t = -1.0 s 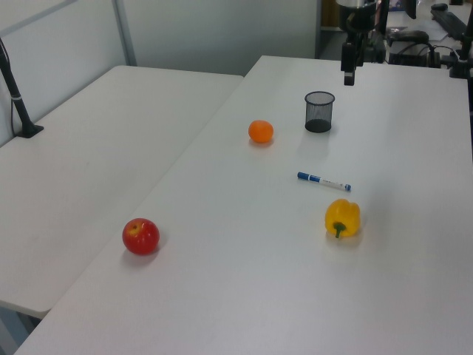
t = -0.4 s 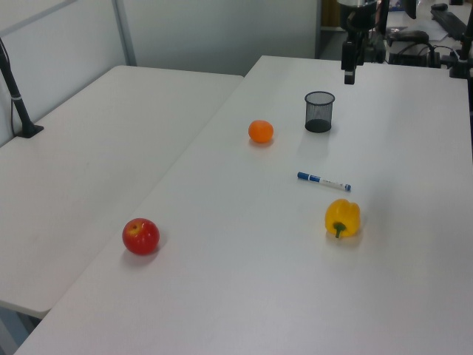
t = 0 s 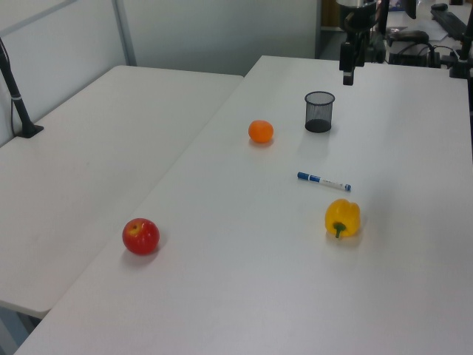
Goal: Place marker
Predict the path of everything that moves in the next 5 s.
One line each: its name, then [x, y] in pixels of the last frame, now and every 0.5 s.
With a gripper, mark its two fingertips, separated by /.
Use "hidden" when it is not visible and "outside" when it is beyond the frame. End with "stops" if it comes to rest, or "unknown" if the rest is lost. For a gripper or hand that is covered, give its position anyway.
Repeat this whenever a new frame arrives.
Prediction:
blue and white marker: [324, 181] [324, 181] [324, 181] [324, 181] [324, 181] [324, 181] [324, 181] [324, 183] [324, 180] [328, 170] [339, 127]
gripper: [358, 67]/[347, 84] [344, 82]/[332, 98] [329, 115]/[316, 132] [323, 141]/[310, 158] [317, 162]/[306, 179] [316, 172]/[309, 183] [313, 177]/[309, 183] [312, 178]/[309, 182] [312, 179]/[309, 182] [316, 167]/[313, 170] [325, 123]/[322, 126]

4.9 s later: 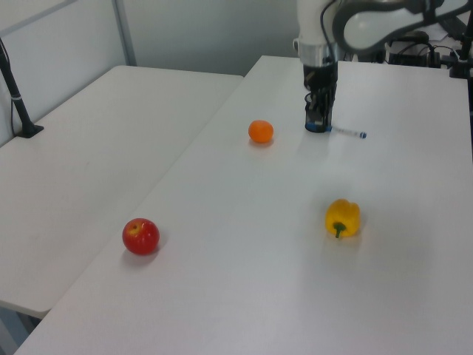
blue and white marker: [338, 130] [344, 109] [349, 82] [341, 64] [323, 64] [315, 77] [313, 85] [315, 101] [316, 106] stops
gripper: [323, 128]/[320, 132] [329, 109]/[327, 112] [349, 77]/[347, 80] [327, 59]/[325, 61] [316, 55]/[312, 57] [305, 72]/[301, 74] [305, 78]/[302, 80] [308, 77]/[299, 84] [307, 73]/[290, 85] [305, 80]/[290, 96] [338, 77]/[329, 96]

